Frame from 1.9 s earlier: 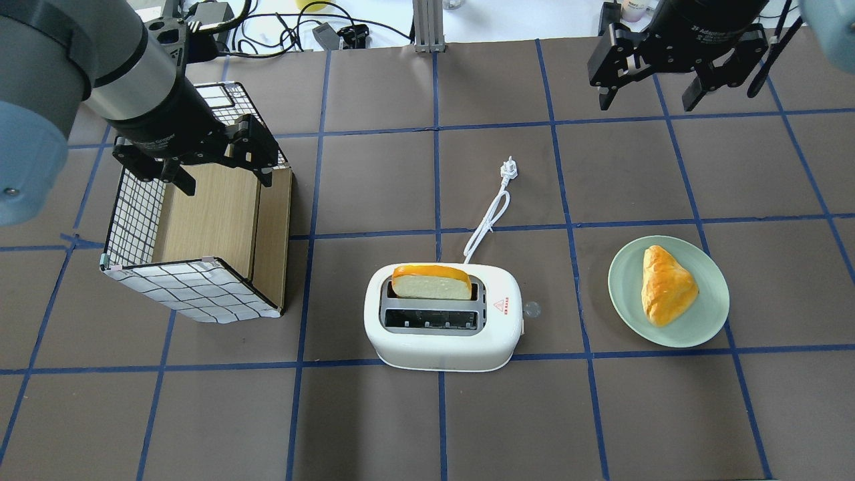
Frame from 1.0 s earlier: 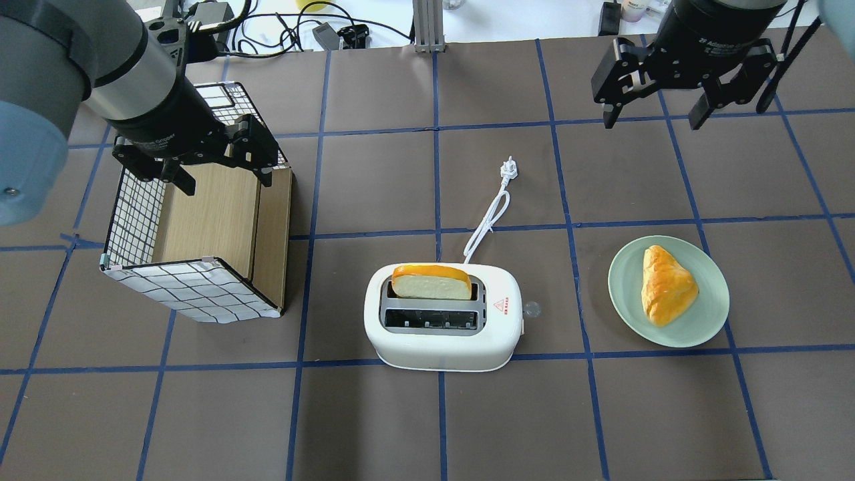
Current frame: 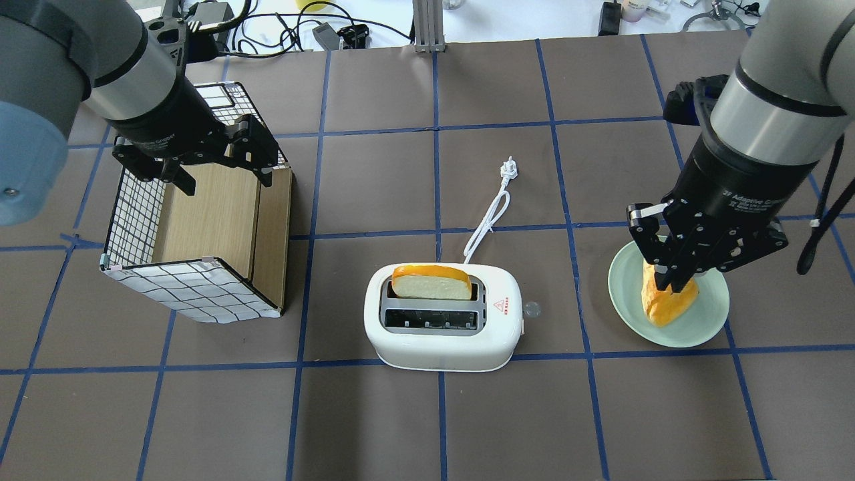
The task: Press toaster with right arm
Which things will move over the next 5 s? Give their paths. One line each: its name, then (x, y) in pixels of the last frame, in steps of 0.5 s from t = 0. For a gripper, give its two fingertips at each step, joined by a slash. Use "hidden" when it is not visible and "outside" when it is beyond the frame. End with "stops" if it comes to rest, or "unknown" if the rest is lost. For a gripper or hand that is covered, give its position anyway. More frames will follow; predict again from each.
robot's right gripper: (654, 283)/(679, 286) (623, 271)/(623, 271) (587, 273)/(587, 273) (561, 283)/(561, 283) (541, 293)/(541, 293) (534, 302)/(534, 302) (532, 308)/(533, 308) (531, 311)/(531, 311) stops

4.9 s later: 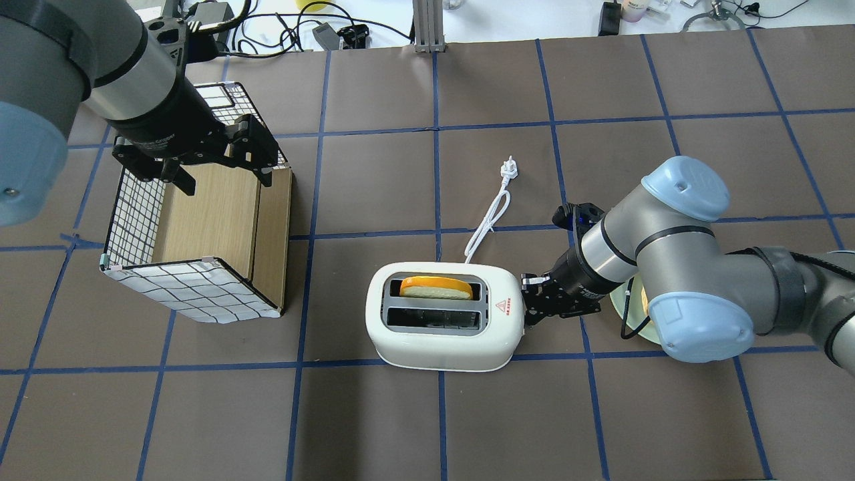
robot's right gripper: (531, 318)/(531, 318) (566, 284)/(566, 284) (597, 241)/(598, 241) (601, 205)/(630, 205) (595, 183)/(663, 179) (604, 173)/(676, 166) (609, 149)/(684, 142) (611, 125)/(687, 118) (609, 115)/(684, 110) (617, 120)/(690, 113) (616, 122)/(691, 115)

